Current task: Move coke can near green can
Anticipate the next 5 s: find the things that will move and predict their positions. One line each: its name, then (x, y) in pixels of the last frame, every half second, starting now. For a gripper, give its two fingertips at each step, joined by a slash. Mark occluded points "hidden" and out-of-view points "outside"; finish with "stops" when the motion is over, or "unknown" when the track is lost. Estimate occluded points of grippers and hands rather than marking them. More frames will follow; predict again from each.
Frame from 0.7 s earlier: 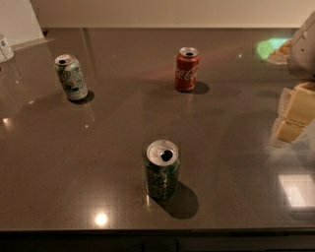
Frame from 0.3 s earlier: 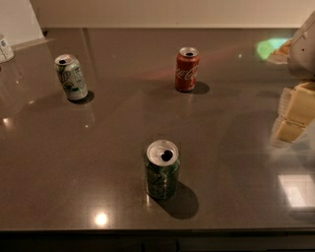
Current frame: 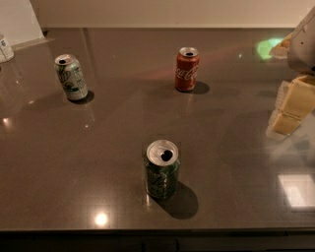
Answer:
red Coca-Cola can: (187, 69) (187, 69) (187, 69) (187, 69) (187, 69) (187, 69) (187, 69) (188, 69) (191, 68) (193, 71) (196, 80)
robot gripper: (272, 135)/(271, 53) (254, 117)/(265, 46) (233, 98)/(252, 37) (213, 84)/(237, 31) (201, 80)/(225, 33) (188, 77)/(214, 35) (182, 74)/(207, 37) (180, 73)/(202, 41) (184, 71)/(199, 47) (187, 74)/(197, 53) (191, 84)/(199, 60)

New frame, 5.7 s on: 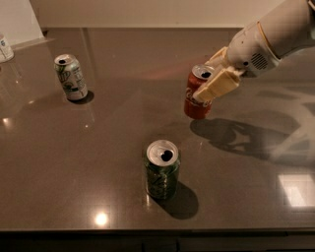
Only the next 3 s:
red Coca-Cola can: (200, 92) (200, 106) (200, 121) (197, 132) (194, 142) (193, 146) (191, 143)
robot gripper: (196, 97)/(201, 69) (198, 114)/(199, 83) (199, 130)/(194, 97) (198, 143)/(190, 108) (196, 154)/(185, 118) (194, 156)/(182, 121) (193, 154)/(181, 118)

